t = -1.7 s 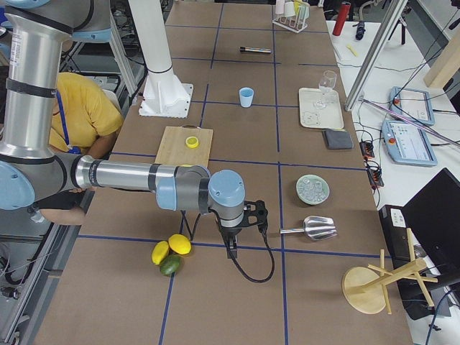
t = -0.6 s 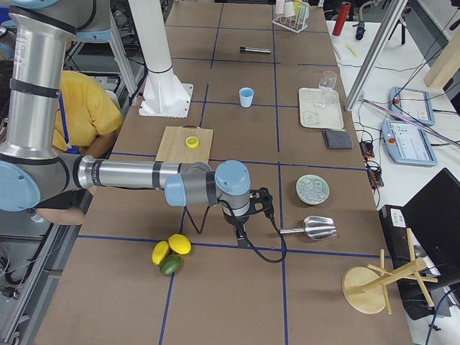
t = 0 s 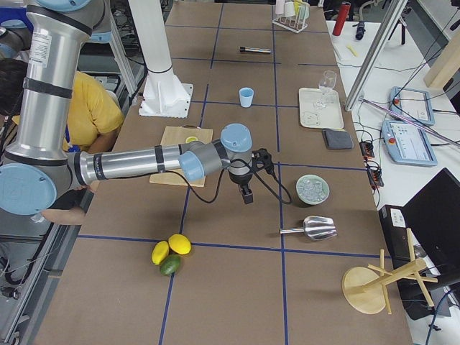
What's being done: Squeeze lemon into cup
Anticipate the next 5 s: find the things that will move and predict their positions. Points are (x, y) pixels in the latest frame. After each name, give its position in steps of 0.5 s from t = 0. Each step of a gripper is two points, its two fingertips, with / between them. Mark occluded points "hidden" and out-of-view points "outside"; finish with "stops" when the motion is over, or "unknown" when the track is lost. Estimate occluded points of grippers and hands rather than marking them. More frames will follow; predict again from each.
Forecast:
yellow lemon half: (192, 142) (192, 142) (192, 142) (192, 142) (192, 142) (192, 142) (192, 142) (192, 142) (193, 142) (195, 137) (197, 131)
robot's right gripper: (239, 182)/(247, 202) (227, 148)/(231, 166) (209, 132)/(209, 146) (198, 128)/(196, 142) (196, 132)/(195, 146) (194, 134)/(193, 148) (194, 135)/(192, 148) (194, 138)/(192, 149) (194, 138)/(193, 149) (194, 138)/(193, 147) (197, 131)/(195, 141)

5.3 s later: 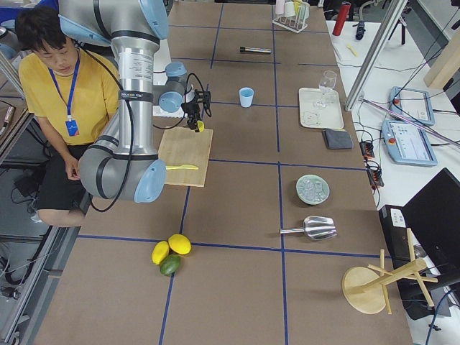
yellow lemon half: (198, 127) (217, 103) (236, 85) (252, 82) (252, 86) (249, 91) (247, 94) hidden hidden hidden hidden
robot's left gripper: outside outside outside outside outside outside outside outside outside outside/(249, 0) (259, 1)/(256, 6)
robot's right gripper: (199, 123)/(198, 131) (213, 98)/(211, 106) (239, 80)/(236, 87) (254, 80)/(251, 87) (252, 84)/(250, 90) (251, 88)/(249, 93) (249, 83)/(246, 92) (247, 83)/(244, 93) (261, 99)/(264, 111) (268, 146)/(276, 160) (244, 201)/(248, 222)

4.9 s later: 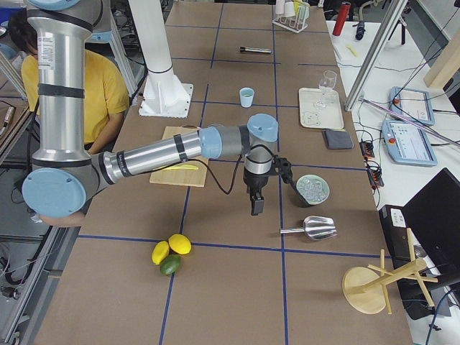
robot's left gripper: outside/(254, 5) (265, 16)/(262, 21) (275, 26)/(270, 32) (276, 29)/(271, 33) (274, 30)/(269, 36) (265, 34)/(263, 40) (262, 44)/(261, 49) (260, 49)/(259, 54) stops
robot's right gripper: (249, 193)/(254, 214) (234, 210)/(237, 233) (233, 211)/(237, 234) (233, 211)/(236, 234) (232, 215)/(235, 238) (231, 216)/(233, 240) stops

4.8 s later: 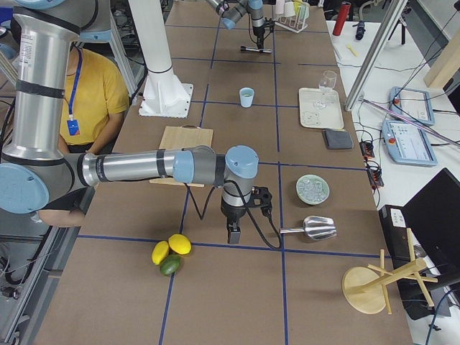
metal muddler with black tip: (256, 50) (262, 47) (268, 45) (269, 48) (264, 56) (260, 68) (257, 73) (253, 79) (252, 82) (256, 77) (261, 71)
robot's left gripper: (260, 52)/(259, 54) (263, 51)/(262, 53) (273, 49)/(271, 50) (276, 45)/(273, 46) (269, 53)/(265, 54) (264, 65)/(260, 65) (258, 73)/(254, 74) (257, 81)/(253, 82) (255, 80)/(251, 81) (258, 67)/(254, 67) (265, 68)/(261, 70)
robot's right gripper: (229, 218)/(231, 241) (229, 217)/(231, 241) (227, 219)/(229, 243) (227, 220)/(228, 244) (227, 222)/(228, 247) (227, 223)/(227, 248) stops

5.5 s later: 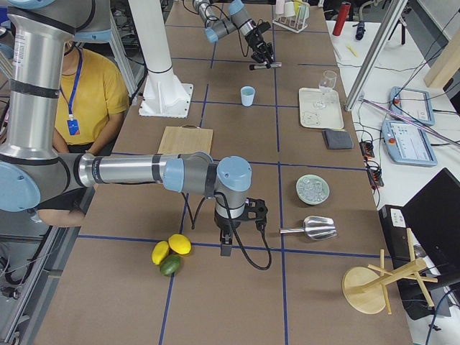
metal muddler with black tip: (265, 65) (260, 60) (254, 55) (251, 52) stops
robot's left gripper: (271, 67)/(268, 70) (271, 56)/(269, 59) (260, 55)/(260, 58) (255, 54)/(254, 57) (254, 55)/(253, 58) (258, 48)/(256, 55) (269, 26)/(264, 34) (263, 1)/(258, 8) outside stops

